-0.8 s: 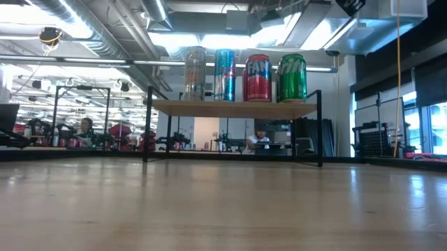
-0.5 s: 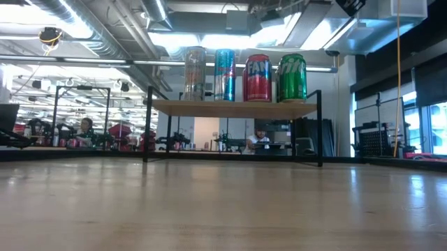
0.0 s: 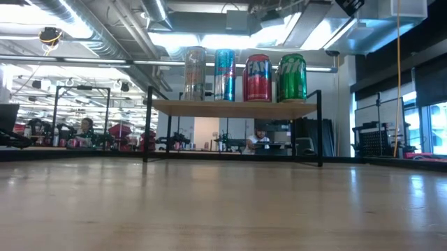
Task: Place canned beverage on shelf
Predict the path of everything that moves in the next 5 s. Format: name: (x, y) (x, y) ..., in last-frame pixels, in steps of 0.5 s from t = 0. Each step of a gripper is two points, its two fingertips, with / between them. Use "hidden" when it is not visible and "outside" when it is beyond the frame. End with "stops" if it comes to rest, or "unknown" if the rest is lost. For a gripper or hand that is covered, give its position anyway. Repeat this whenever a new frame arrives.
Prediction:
slim silver beverage can: hidden hidden hidden (238, 0) (239, 4) (219, 12) (198, 21) (191, 46) (194, 55) (197, 65) (197, 67)
robot's left gripper: outside outside outside outside outside outside (207, 0)/outside (196, 40)/(200, 34) (199, 41)/(202, 33) (199, 55)/(202, 48) (198, 60)/(201, 53)
robot's right gripper: outside (335, 2)/(334, 3) outside outside outside outside (242, 0)/(242, 1) (262, 11)/(262, 12) (262, 13)/(262, 14) stops

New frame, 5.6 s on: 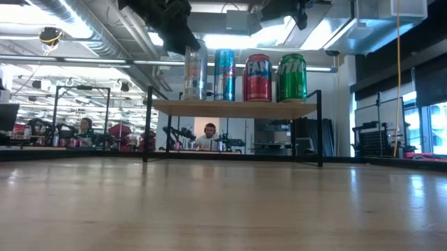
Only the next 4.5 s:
robot's left gripper: (197, 58)/(200, 49) (191, 16)/(196, 2) outside (150, 15)/(150, 14) (138, 33)/(138, 32) (126, 52)/(125, 52) (118, 52)/(118, 52) stops
robot's right gripper: (262, 15)/(262, 16) (260, 11)/(260, 11) (272, 7)/(272, 8) (317, 18)/(317, 19) (337, 34)/(336, 35) (343, 54)/(343, 55) (345, 73)/(345, 74) stops

